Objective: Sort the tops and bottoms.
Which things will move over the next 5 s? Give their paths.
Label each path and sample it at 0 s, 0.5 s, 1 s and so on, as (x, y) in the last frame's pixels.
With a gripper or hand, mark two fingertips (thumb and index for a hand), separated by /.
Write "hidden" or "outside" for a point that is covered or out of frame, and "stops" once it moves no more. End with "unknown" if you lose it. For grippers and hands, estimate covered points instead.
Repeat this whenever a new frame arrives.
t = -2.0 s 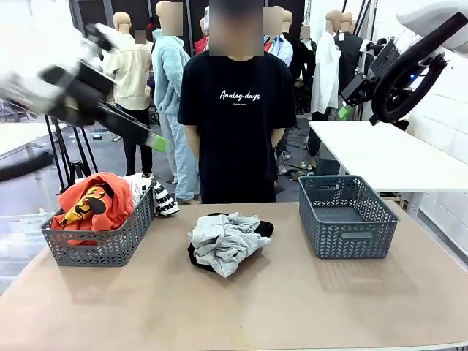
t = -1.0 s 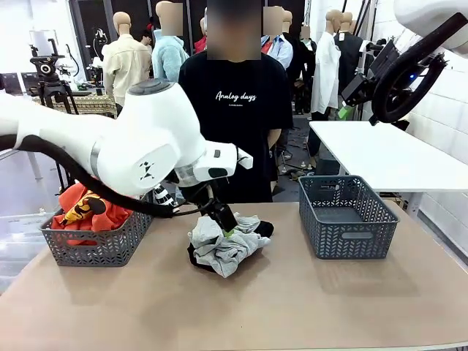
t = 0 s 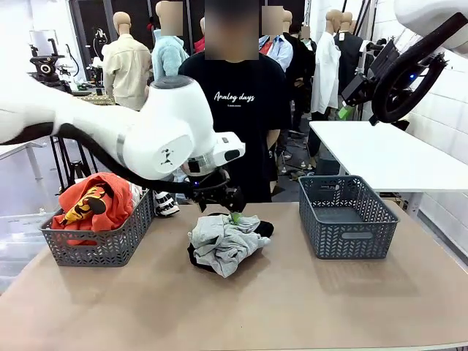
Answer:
light grey garment: (227, 243) (227, 243) (227, 243) (227, 244) (229, 246) (228, 247) (224, 247) (225, 247) (224, 221) (222, 189) (220, 156)
robot's left gripper: (237, 219)/(208, 209) (240, 233)/(211, 223) (246, 238)/(216, 231) (245, 237)/(214, 237) (245, 239)/(218, 240) (237, 242)/(224, 242) (228, 241)/(226, 241) (227, 241)/(226, 241) (215, 199)/(213, 199) (207, 139)/(205, 139) (220, 137)/(219, 137)

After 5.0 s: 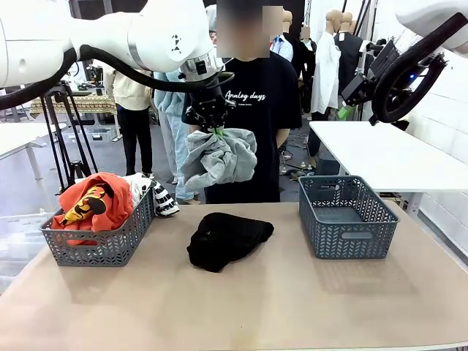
light grey garment: (220, 156) (220, 156) (220, 156) (220, 156) (220, 156) (220, 156) (220, 156) (218, 155) (207, 145) (162, 141) (126, 142)
hand on the left: outside outside (217, 193)/(214, 197) (168, 183)/(161, 180) (115, 123)/(108, 127) (104, 114)/(97, 123) (103, 121)/(96, 134) (102, 125)/(95, 142) (103, 124)/(97, 140) stops
hand on the right: outside outside outside (296, 197)/(299, 203) (294, 198)/(298, 204) (293, 198)/(297, 204) (292, 198)/(296, 204) (291, 198)/(295, 204) (287, 198)/(291, 204) stops
robot's left gripper: (220, 137)/(219, 137) (220, 138)/(219, 138) (220, 138)/(219, 138) (220, 138)/(219, 138) (220, 138)/(219, 138) (220, 138)/(219, 138) (220, 138)/(219, 138) (220, 138)/(219, 138) (219, 137)/(218, 137) (164, 114)/(162, 114) (115, 121)/(114, 121)

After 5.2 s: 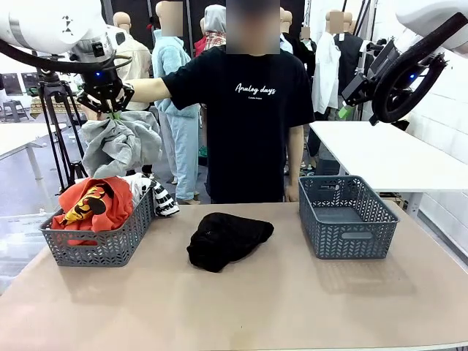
light grey garment: (121, 143) (107, 143) (97, 165) (104, 190) (100, 204) stops
hand on the left: (104, 122)/(99, 137) (162, 138)/(160, 148) (201, 188)/(197, 197) (205, 200)/(199, 206) (207, 200)/(203, 207) stops
robot's left gripper: (116, 121)/(115, 122) (106, 122)/(104, 122) (93, 142)/(91, 142) (103, 188)/(101, 188) (99, 209)/(97, 209) (98, 221)/(97, 221) (99, 223)/(98, 224) (100, 211)/(85, 214) (107, 198)/(77, 203) stops

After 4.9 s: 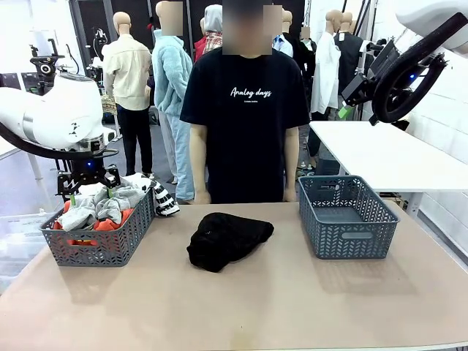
robot's left gripper: (109, 198)/(75, 203) (111, 194)/(77, 200) (116, 140)/(84, 152) (110, 132)/(79, 144) (121, 107)/(92, 119) (114, 102)/(89, 113) (117, 119)/(92, 124) stops
robot's right gripper: (372, 124)/(343, 117) (372, 124)/(343, 117) (372, 124)/(343, 117) (372, 124)/(343, 117) (372, 124)/(343, 117) (372, 124)/(343, 117) (372, 124)/(343, 117) (358, 107)/(330, 101) (281, 148)/(257, 152) (280, 179)/(258, 182) (257, 184)/(235, 192)

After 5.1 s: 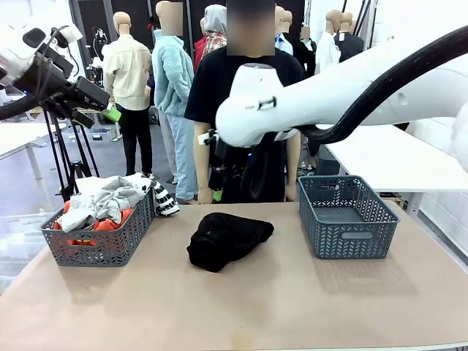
black garment: (227, 241) (227, 241) (227, 241) (227, 241) (227, 242) (227, 242) (227, 242) (227, 237) (226, 208) (223, 174) (224, 171)
robot's right gripper: (246, 186)/(225, 196) (231, 205)/(212, 220) (229, 219)/(211, 233) (230, 226)/(212, 240) (231, 231)/(214, 244) (228, 239)/(220, 246) (226, 241)/(224, 242) (225, 225)/(223, 227) (234, 147)/(231, 148) (232, 110)/(229, 111) (234, 98)/(231, 100)

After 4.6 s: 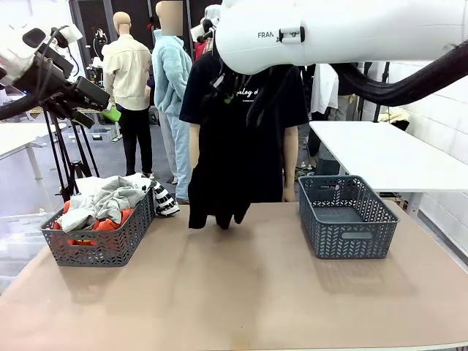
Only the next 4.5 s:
hand on the left: (205, 199)/(201, 206) (205, 199)/(200, 206) (202, 199)/(197, 206) (198, 200)/(194, 207) (196, 200)/(192, 208) (194, 200)/(190, 208) stops
hand on the right: (282, 198)/(287, 204) (281, 198)/(285, 204) (278, 199)/(282, 205) (275, 200)/(279, 205) (273, 200)/(277, 206) (272, 200)/(276, 206) (275, 197)/(279, 203) (293, 181)/(299, 186) (311, 165)/(319, 170) (336, 135)/(347, 141)

